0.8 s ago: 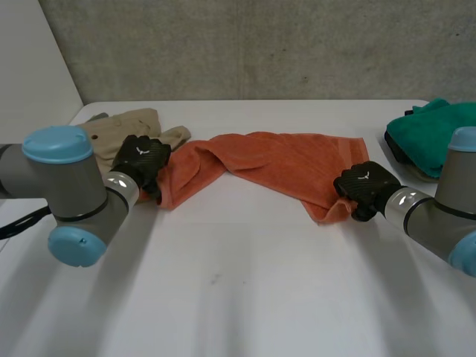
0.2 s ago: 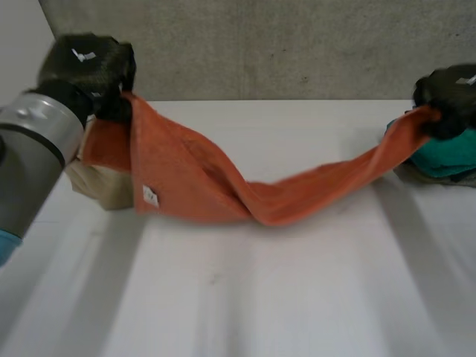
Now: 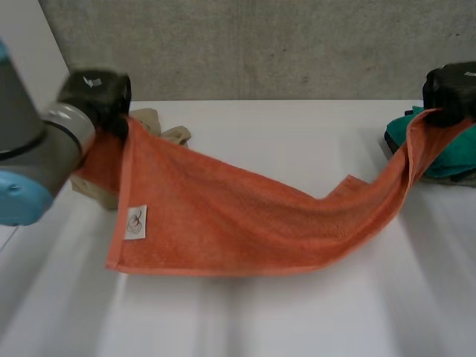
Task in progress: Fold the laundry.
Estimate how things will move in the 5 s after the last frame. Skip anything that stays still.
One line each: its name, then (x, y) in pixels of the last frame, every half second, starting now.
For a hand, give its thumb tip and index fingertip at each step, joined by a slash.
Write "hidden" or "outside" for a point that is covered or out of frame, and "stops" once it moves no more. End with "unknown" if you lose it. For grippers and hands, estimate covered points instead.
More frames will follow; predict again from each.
orange towel: (244, 210) (264, 216) (263, 222) (262, 224) (262, 222) (262, 222) (271, 219) (269, 189) (249, 41) (269, 212) (280, 221)
left black-gloved robot hand: (123, 134)/(127, 118) (138, 162)/(145, 103) (157, 242)/(178, 191) (168, 270)/(194, 225) (171, 253)/(195, 212) (178, 258)/(202, 220) (172, 232)/(195, 202) (145, 124)/(159, 102) outside (131, 257)/(147, 233) (123, 203)/(141, 185)
right black-gloved robot hand: (429, 121)/(429, 104) (415, 138)/(411, 119) (407, 178)/(399, 161) (399, 203)/(390, 184) (396, 205)/(387, 185) (398, 206)/(388, 185) (411, 205)/(399, 187) (432, 120)/(423, 98) outside (429, 240)/(415, 221) (445, 202)/(432, 187)

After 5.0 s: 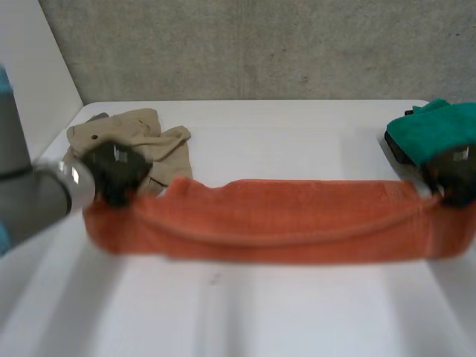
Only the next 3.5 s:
orange towel: (280, 221) (268, 197) (261, 193) (269, 253) (277, 236) stops
left black-gloved robot hand: (123, 203)/(141, 185) (121, 197)/(136, 177) (114, 213)/(131, 190) (99, 282)/(131, 249) (128, 214)/(159, 171) (133, 191)/(160, 145) (136, 183)/(159, 134) (142, 181)/(164, 129)
right black-gloved robot hand: (445, 202)/(432, 187) (425, 200)/(415, 186) (420, 216)/(410, 202) (463, 278)/(443, 258) (438, 237)/(413, 189) (408, 213)/(388, 159) (387, 201)/(370, 146) (383, 201)/(364, 144)

